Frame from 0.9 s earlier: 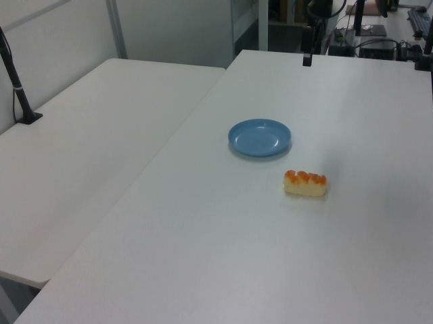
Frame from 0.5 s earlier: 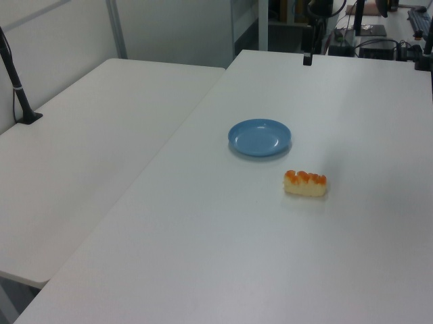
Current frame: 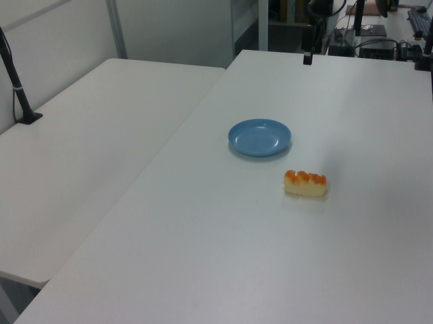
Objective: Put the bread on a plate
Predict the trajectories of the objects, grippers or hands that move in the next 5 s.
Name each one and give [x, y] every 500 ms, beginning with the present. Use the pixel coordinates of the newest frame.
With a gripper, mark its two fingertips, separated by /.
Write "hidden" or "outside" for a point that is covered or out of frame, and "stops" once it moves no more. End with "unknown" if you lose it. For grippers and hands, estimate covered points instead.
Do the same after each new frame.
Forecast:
bread with orange top: [305, 184] [305, 184] [305, 184] [305, 184] [305, 184] [305, 184] [305, 184] [304, 183] [290, 142] [278, 111] [269, 115]
gripper: [316, 54]/[307, 65] [316, 54]/[307, 65] [314, 62]/[306, 73] [305, 101]/[298, 116] [307, 137]/[304, 154] [310, 166]/[309, 186] [309, 176]/[308, 196] [308, 184]/[308, 193] [293, 147]/[292, 156] [282, 109]/[280, 117] [274, 114]/[271, 123]

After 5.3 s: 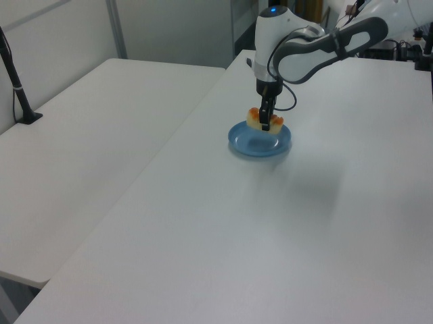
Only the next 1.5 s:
bread with orange top: [265, 121] [260, 132] stops
gripper: [270, 121]/[266, 130] [267, 119]/[262, 136] [272, 95]/[262, 111] [315, 48]/[305, 61]

